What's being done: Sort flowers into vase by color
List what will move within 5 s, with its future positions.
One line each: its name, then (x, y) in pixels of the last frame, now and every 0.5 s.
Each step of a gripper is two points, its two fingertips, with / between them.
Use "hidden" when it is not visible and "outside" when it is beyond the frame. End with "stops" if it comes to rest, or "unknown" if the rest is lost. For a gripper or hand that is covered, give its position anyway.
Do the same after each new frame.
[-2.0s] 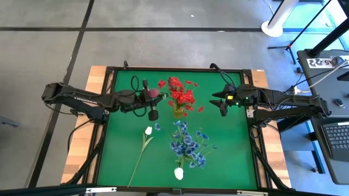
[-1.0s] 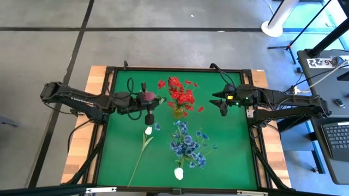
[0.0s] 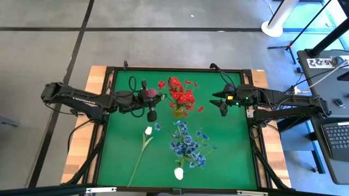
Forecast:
dark pink tulip: (158, 95) (163, 98) (164, 99) (164, 100) (164, 101) (164, 102) (165, 103) (166, 104) (165, 101) (165, 96) (165, 95)
yellow vase with red flowers: (179, 99) (185, 98) (187, 98) (186, 97) (185, 96) (185, 96) (182, 98) (179, 100) stops
robot's left gripper: (167, 96)/(167, 96) (171, 98)/(171, 98) (170, 96)/(170, 96) (170, 96)/(170, 96) (171, 101)/(171, 101) (172, 103)/(172, 103) (174, 106)/(174, 106) (175, 107)/(175, 107) (171, 104)/(172, 109) (162, 103)/(163, 111) (146, 113)/(148, 121)
robot's right gripper: (210, 101)/(213, 95) (210, 101)/(213, 95) (210, 101)/(213, 95) (205, 107)/(208, 101) (199, 111)/(201, 105) (190, 114)/(191, 108) (187, 115)/(189, 109) stops

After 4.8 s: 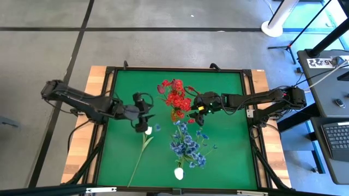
white tulip: (143, 150) (143, 150) (142, 149) (140, 148) (144, 143) (152, 135) (149, 146) (157, 152) (166, 147) (176, 145) (182, 148)
robot's left gripper: (154, 107)/(155, 115) (136, 132)/(140, 138) (139, 147)/(143, 152) (139, 147)/(143, 150) (145, 142)/(145, 142) (155, 135)/(155, 135) (152, 152)/(152, 152) (157, 158)/(157, 158) (175, 150)/(175, 150) (181, 148)/(181, 148) (183, 151)/(183, 151)
robot's right gripper: (187, 116)/(189, 110) (188, 117)/(190, 111) (190, 117)/(192, 111) (191, 117)/(192, 110) (207, 117)/(209, 111) (209, 117)/(212, 110) (218, 125)/(220, 117) (221, 131)/(222, 123) (220, 142)/(220, 134) stops

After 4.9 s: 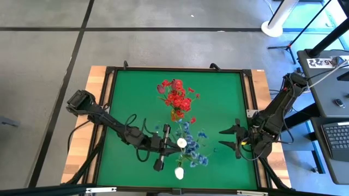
white tulip: (181, 148) (184, 150) (180, 152) (177, 155) stops
robot's left gripper: (183, 150)/(183, 150) (183, 153)/(183, 153) (183, 150)/(183, 154) (181, 149)/(180, 159) (169, 147)/(168, 157) (146, 132)/(146, 140) (142, 113)/(142, 116) (134, 105)/(134, 105) (134, 109)/(134, 109) (135, 115)/(135, 115) (135, 116)/(135, 116)
robot's right gripper: (219, 142)/(219, 133) (219, 139)/(220, 131) (219, 139)/(220, 131) (219, 139)/(220, 131) (219, 139)/(220, 130) (217, 131)/(217, 123) (221, 110)/(222, 107) (229, 106)/(229, 106) (222, 109)/(222, 109) (220, 113)/(220, 113) (220, 113)/(220, 113)

